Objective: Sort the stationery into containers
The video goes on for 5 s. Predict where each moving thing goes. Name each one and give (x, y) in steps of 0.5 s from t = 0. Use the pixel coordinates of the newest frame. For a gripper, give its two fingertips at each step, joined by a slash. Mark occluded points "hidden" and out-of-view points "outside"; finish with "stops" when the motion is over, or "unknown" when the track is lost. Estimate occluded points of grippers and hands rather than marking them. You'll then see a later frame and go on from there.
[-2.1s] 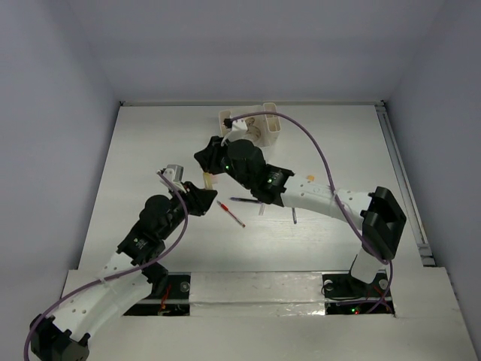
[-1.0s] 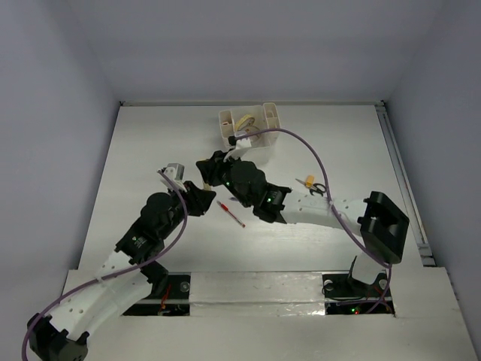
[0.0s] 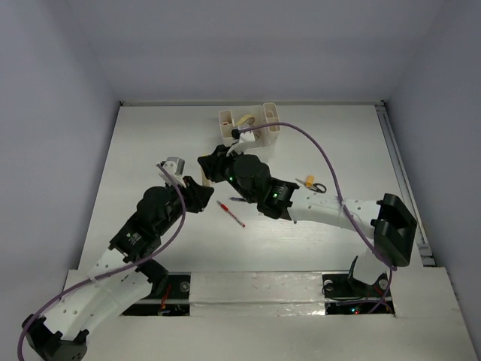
yellow highlighter: (205, 174) (209, 179) (211, 185) (215, 179) (236, 149) (232, 133) (228, 130) (227, 135) stops
robot's left gripper: (208, 186)/(210, 186) (210, 193)/(213, 193) (209, 198)/(212, 199) (213, 194)/(216, 195) (193, 179)/(212, 189) (176, 179)/(203, 187) (168, 176)/(196, 181) stops
robot's right gripper: (199, 160)/(204, 159) (207, 170)/(212, 170) (208, 177)/(213, 177) (214, 169)/(218, 169) (238, 128)/(243, 129) (225, 106)/(231, 106) (223, 103)/(228, 102) (221, 115)/(231, 112) (245, 107)/(249, 106) (228, 168)/(238, 164) (210, 172)/(223, 167)

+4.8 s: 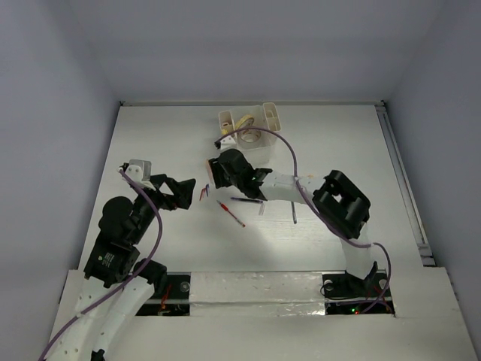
orange highlighter: (212, 171) hidden hidden hidden (207, 138) (204, 147) (200, 158) (204, 159) (208, 161) (206, 164) (199, 164)
robot's left gripper: (166, 174)/(194, 178) (166, 174)/(194, 178) (166, 173)/(194, 177) (169, 173)/(197, 176) (171, 173)/(198, 176) (190, 174)/(203, 174) (200, 170)/(207, 170) (207, 171)/(210, 171) (209, 172)/(213, 171) (211, 174)/(214, 174) (201, 176)/(204, 176)
robot's right gripper: (214, 175)/(227, 170) (206, 169)/(218, 165) (208, 172)/(217, 169) (209, 167)/(214, 165) (205, 141)/(211, 139) (203, 153)/(207, 152) (197, 158)/(201, 157) (199, 161)/(204, 160) (203, 164)/(208, 163) (205, 168)/(211, 166) (265, 157)/(277, 156)

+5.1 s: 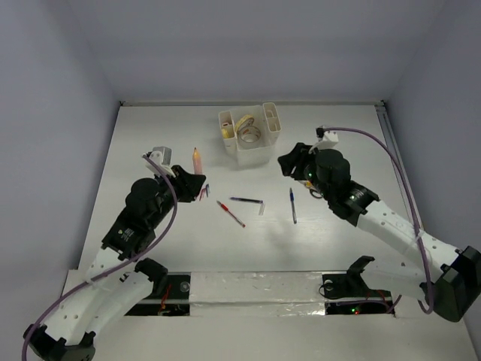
orange highlighter: (198, 164) (196, 167) (193, 168) (193, 168) (194, 168) (209, 172) (223, 175) stops
orange highlighter cap: (310, 180) (310, 180) (310, 180) (310, 180) (309, 181) hidden hidden hidden hidden (223, 161) (222, 160)
robot's left gripper: (200, 175)/(203, 175) (196, 177)/(199, 178) (195, 179)/(198, 180) (196, 179)/(199, 180) (196, 179)/(199, 180) (210, 183)/(212, 184) (225, 186)/(227, 186) stops
robot's right gripper: (277, 158)/(289, 159) (309, 177)/(328, 179) (305, 175)/(319, 177) (305, 179)/(315, 180) (307, 178)/(313, 178) (302, 157)/(308, 158) (240, 150)/(246, 150) (226, 139)/(231, 139) (219, 143)/(225, 143) stops

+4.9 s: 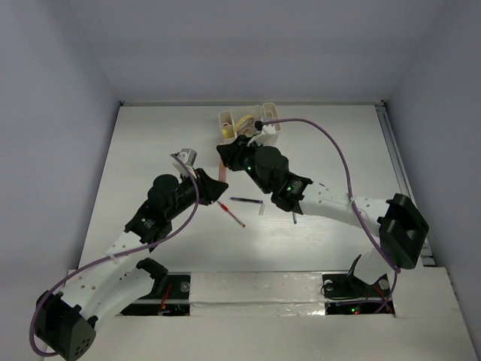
orange highlighter: (222, 172) (223, 172) (225, 171) (226, 171) (226, 171) (228, 171) (229, 173) (228, 175) (228, 173) (231, 147) (228, 120)
orange highlighter cap: (222, 160) hidden hidden hidden hidden (229, 156) (231, 159) (230, 162) (230, 159) (231, 132) (226, 110)
robot's left gripper: (224, 182)/(226, 183) (224, 182)/(227, 182) (226, 181)/(228, 182) (227, 181)/(229, 181) (226, 178)/(228, 179) (228, 179)/(230, 180) (228, 183)/(231, 184) (225, 186)/(228, 187) (224, 183)/(227, 184) (191, 174)/(216, 183) (180, 176)/(206, 184)
robot's right gripper: (219, 145)/(225, 145) (219, 146)/(225, 146) (220, 146)/(225, 146) (220, 146)/(225, 146) (219, 150)/(225, 149) (223, 154)/(227, 154) (229, 162)/(233, 161) (226, 169)/(230, 169) (223, 165)/(228, 165) (233, 125)/(239, 125) (223, 109)/(229, 108)

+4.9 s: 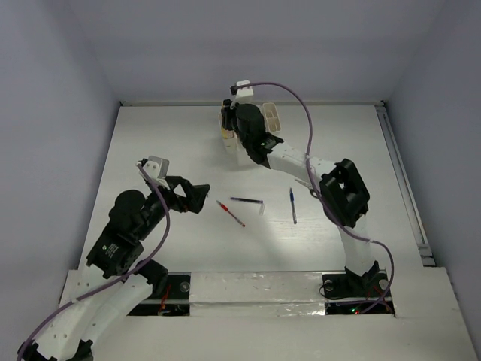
orange highlighter: (228, 119) (229, 124) (230, 130) stops
orange highlighter cap: (225, 108) (227, 115) (229, 122) stops
black-handled scissors: (313, 188) (313, 188) (313, 188) hidden hidden (313, 188) (313, 188) (313, 188) (314, 186) (310, 174) (287, 172)
robot's left gripper: (182, 177)/(209, 185) (175, 174)/(203, 180) (174, 172)/(201, 178) (173, 172)/(201, 177) (175, 174)/(202, 178) (174, 174)/(201, 177) (179, 175)/(205, 182) (181, 175)/(206, 184) (180, 175)/(206, 184) (188, 175)/(212, 184) (208, 173)/(226, 182)
robot's right gripper: (224, 108)/(230, 107) (222, 107)/(228, 106) (218, 116)/(239, 110) (244, 135)/(244, 135) (252, 202)/(261, 195) (280, 175)/(288, 173) (326, 183)/(336, 186) (325, 187)/(334, 190) (326, 186)/(329, 187) (332, 179)/(332, 179) (290, 172)/(290, 172)

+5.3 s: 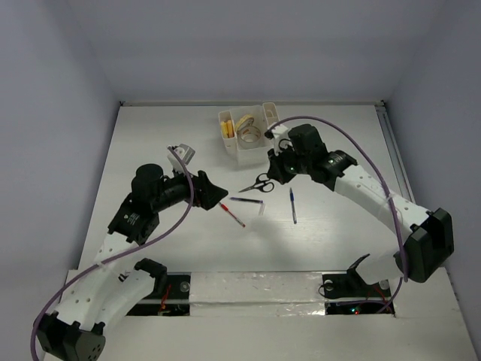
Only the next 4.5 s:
black-handled scissors: (259, 185) (237, 190) (233, 187) (229, 184) (227, 181) (228, 177) (226, 174) (233, 142) (272, 101) (279, 102)
robot's left gripper: (210, 182)/(227, 191) (225, 193)/(232, 197) (231, 196)/(232, 197) (227, 191)/(228, 191) (225, 185)/(225, 185) (226, 182)/(227, 182) (225, 182)/(226, 182) (196, 179)/(218, 188) (188, 181)/(211, 191) (185, 179)/(208, 189)
robot's right gripper: (267, 176)/(267, 176) (240, 177)/(240, 177) (237, 177)/(237, 177) (235, 176)/(241, 168) (243, 175)/(256, 162) (233, 175)/(239, 165) (228, 171)/(228, 170) (229, 143)/(229, 143) (270, 95)/(271, 95) (280, 100)/(281, 100)

